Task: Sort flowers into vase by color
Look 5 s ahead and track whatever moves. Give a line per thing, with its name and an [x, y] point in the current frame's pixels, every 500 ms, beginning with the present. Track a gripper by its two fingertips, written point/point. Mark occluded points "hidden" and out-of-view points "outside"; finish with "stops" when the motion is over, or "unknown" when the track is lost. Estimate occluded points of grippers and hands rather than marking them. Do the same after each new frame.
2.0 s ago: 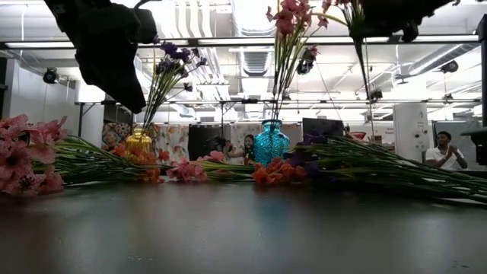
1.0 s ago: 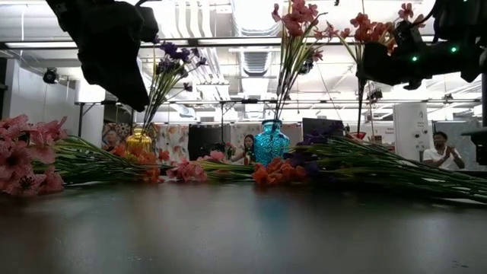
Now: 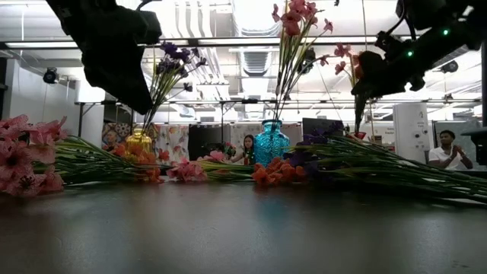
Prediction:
orange flower bunch: [365, 78] [369, 80] [371, 81] stops
pink flower bunch: [57, 158] [57, 158] [55, 160] [50, 163] [46, 166] [30, 163] [30, 141] [32, 150] [34, 160] [34, 161] [34, 156]
left gripper: [145, 115]/[151, 107] [115, 131]/[125, 127] [92, 146]/[105, 144] [80, 160]/[92, 158] [68, 174]/[79, 172] [46, 167]/[53, 165] [61, 127]/[69, 124] [78, 112]/[85, 109] [94, 97]/[100, 94] [96, 91]/[102, 89] [88, 93]/[94, 90]
right gripper: [352, 92]/[361, 96] [356, 95]/[370, 101] [360, 95]/[375, 101] [362, 92]/[372, 96] [365, 89]/[369, 91] [338, 78]/[341, 81] [276, 68]/[295, 71] [200, 110]/[213, 114] [123, 152]/[132, 158] [90, 169]/[95, 175] [84, 169]/[89, 175]

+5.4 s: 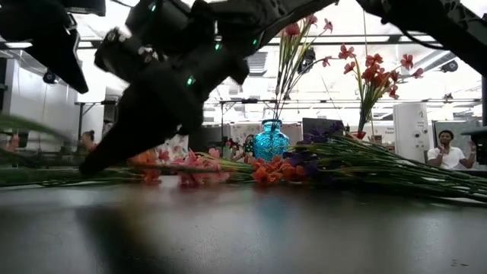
pink flower bunch: [34, 152] [98, 59] [215, 22] [229, 17] [238, 16] [268, 14] [280, 8] [285, 4] [279, 7] [262, 12] [239, 22]
left gripper: [82, 94]/[88, 91] [80, 87]/[85, 84] [100, 76]/[104, 73] [128, 52]/[132, 49] [157, 22]/[161, 20] outside outside outside outside outside outside
right gripper: [80, 169]/[84, 174] [152, 78]/[158, 82] [201, 11]/[207, 17] [224, 13]/[230, 17] [228, 0]/[234, 0] outside outside outside outside outside outside

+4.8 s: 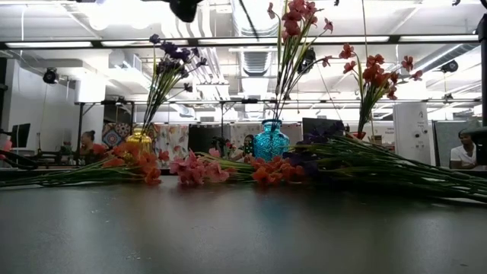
pink flower bunch: [248, 17] [220, 32] [221, 33] [225, 27] [239, 32] [240, 31] [240, 33] [240, 41] [239, 49] [239, 55] [239, 56]
left gripper: outside [221, 19]/[224, 8] [222, 21]/[225, 10] [207, 36]/[208, 22] [178, 54]/[182, 39] [155, 40]/[158, 24] [144, 34]/[144, 19] [144, 35]/[144, 20] [144, 35]/[144, 21] [140, 43]/[141, 28] [122, 77]/[124, 58]
right gripper: outside outside outside outside [227, 23]/[235, 23] [234, 51]/[242, 51] [240, 61]/[249, 59] [241, 61]/[253, 59] [242, 61]/[257, 58] [243, 61]/[260, 58] outside

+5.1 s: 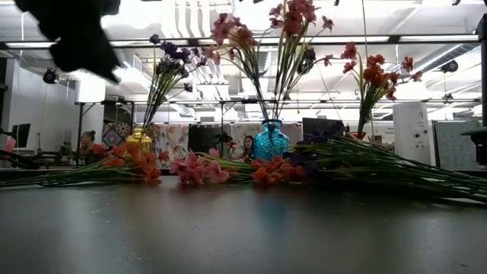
orange flower bunch: [108, 167] [108, 167] [108, 167] [115, 165] [125, 135] [143, 62] hidden hidden hidden [211, 3] hidden
left gripper: [118, 84]/[120, 65] [37, 144]/[55, 139] [34, 177]/[49, 177] [42, 184]/[50, 182] [38, 138]/[46, 136] [32, 61]/[40, 59] outside outside outside outside outside

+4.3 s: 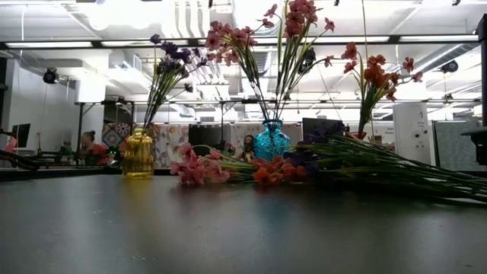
orange flower bunch: [211, 3] hidden hidden hidden [365, 14] [361, 17] [357, 29] [352, 32] [344, 41] [341, 46] [340, 53]
right gripper: outside outside outside outside [357, 53]/[364, 53] [353, 54]/[360, 54] [347, 64]/[354, 65] [342, 63]/[350, 63] [338, 71]/[346, 71] [336, 74]/[345, 74] [335, 74]/[350, 74]

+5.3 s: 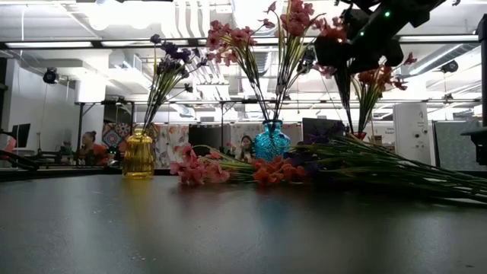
orange flower bunch: [340, 61] [340, 70] [341, 74] [344, 73] stops
purple flower bunch: [365, 161] [365, 161] [365, 161] [365, 161] [365, 161] [365, 161] [365, 161] [364, 167] [359, 162] [348, 105] [331, 40]
right gripper: [335, 72]/[355, 72] [339, 80]/[358, 83] [349, 78]/[366, 84] [362, 75]/[379, 84] [378, 77]/[396, 91] [394, 90]/[413, 105] [382, 115]/[403, 126] [381, 159]/[396, 161] [387, 163]/[396, 162] [387, 98]/[395, 97] [384, 27]/[393, 27]

